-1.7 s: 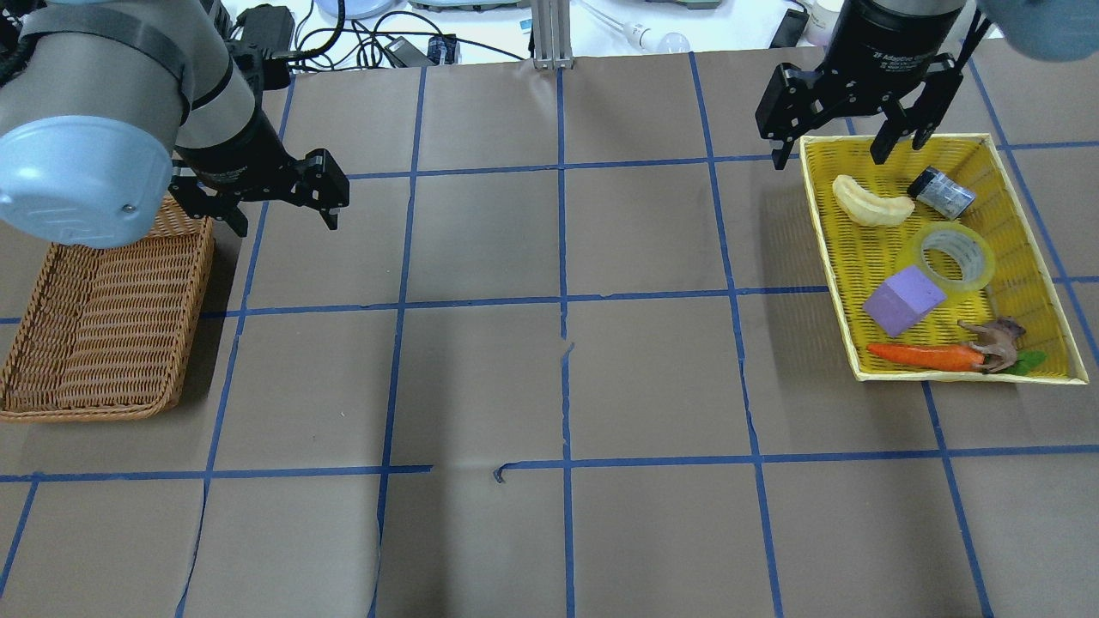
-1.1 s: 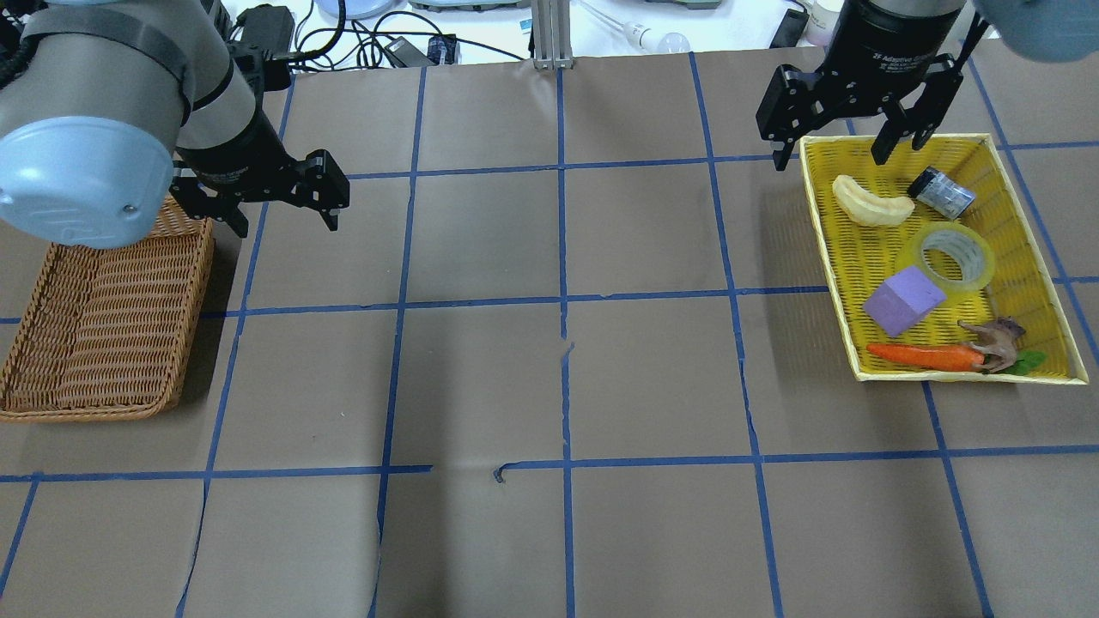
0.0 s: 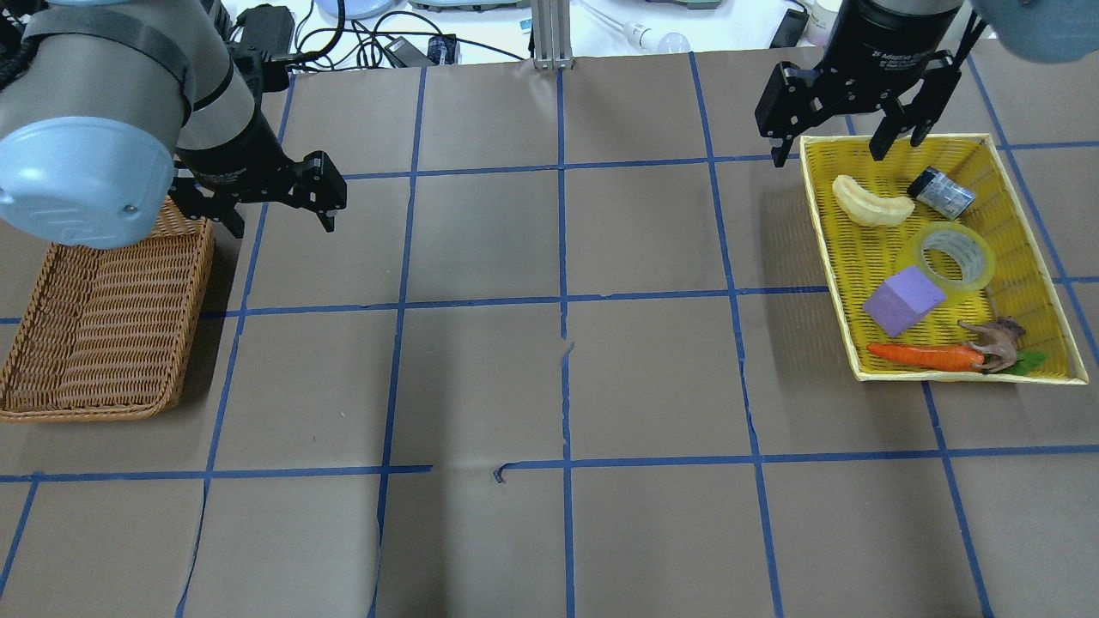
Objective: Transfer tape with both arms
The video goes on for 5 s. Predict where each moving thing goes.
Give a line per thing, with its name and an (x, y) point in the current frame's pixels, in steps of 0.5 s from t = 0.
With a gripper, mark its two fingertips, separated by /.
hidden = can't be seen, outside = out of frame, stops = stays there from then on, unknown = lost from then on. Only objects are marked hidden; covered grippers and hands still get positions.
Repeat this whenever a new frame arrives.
yellow tape roll: (948, 261) (948, 261) (948, 261) (948, 261) (948, 261) (948, 261) (948, 261) (948, 259) (948, 258) (960, 204) (843, 173)
robot's right gripper: (779, 160)/(870, 154) (779, 161)/(869, 155) (777, 155)/(867, 149) (787, 140)/(870, 126) (860, 146)/(925, 117) (931, 187)/(978, 152) (952, 237)/(989, 208) (959, 250)/(975, 238) (967, 241)/(976, 234) (986, 182)/(996, 175) (885, 133)/(896, 127)

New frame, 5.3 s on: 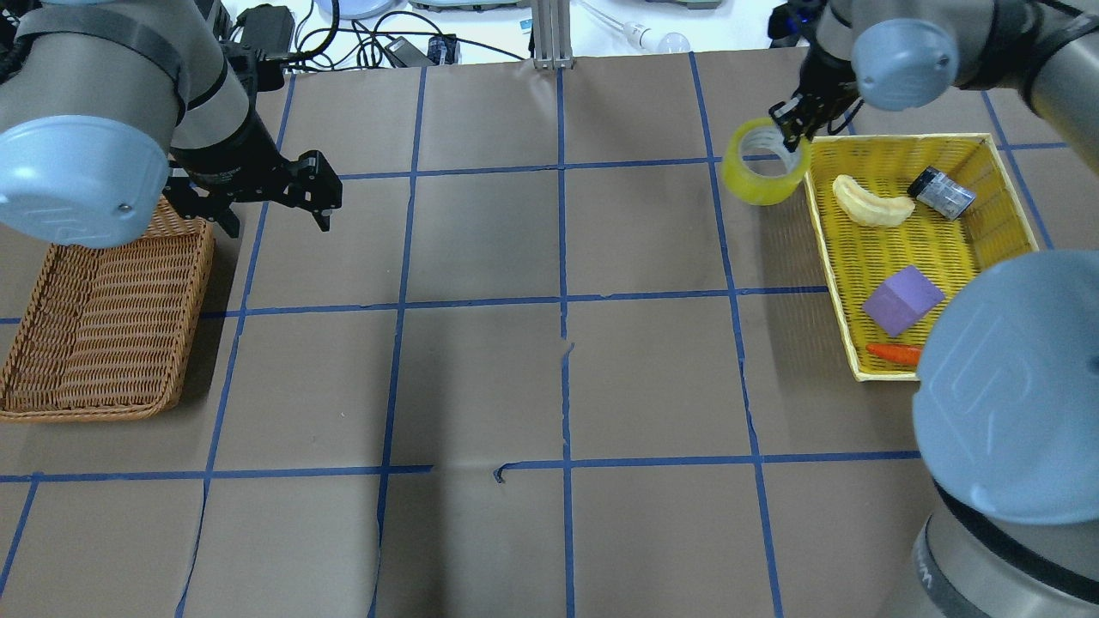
yellow tape roll: (766, 161) (652, 192) (579, 216) (558, 226) stops
robot's left gripper: (240, 231)/(323, 224) (240, 231)/(323, 224) (240, 231)/(323, 224) (240, 231)/(323, 224) (241, 230)/(323, 223) (245, 222)/(327, 214) (324, 185)/(392, 167) (407, 174)/(465, 158) (468, 202)/(522, 193) (498, 221)/(551, 214) (514, 225)/(545, 222)
robot's right gripper: (792, 145)/(804, 140) (657, 186)/(670, 183) (588, 208)/(601, 206) (582, 215)/(594, 212) (565, 206)/(606, 197) (570, 153)/(632, 140) (669, 129)/(748, 121) (720, 176)/(809, 171) (723, 164)/(814, 159) stops

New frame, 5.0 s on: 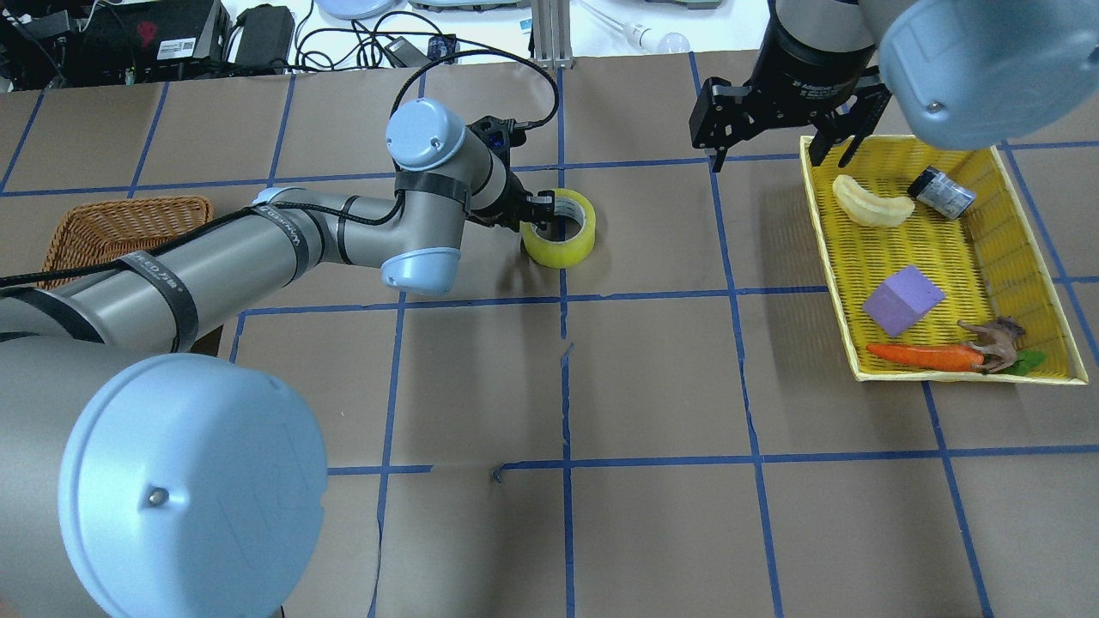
yellow tape roll: (558, 228) (534, 183) (420, 134) (250, 178) (86, 259) (101, 299) (108, 318) stops
robot's left gripper: (514, 225)/(545, 222) (516, 196)/(529, 194) (387, 127)/(401, 125) (150, 146)/(165, 146) (45, 251)/(58, 251) (62, 291)/(74, 291) (38, 293)/(74, 291) outside/(71, 234) (113, 186)/(198, 174) (242, 182)/(326, 185) (265, 189)/(349, 194)

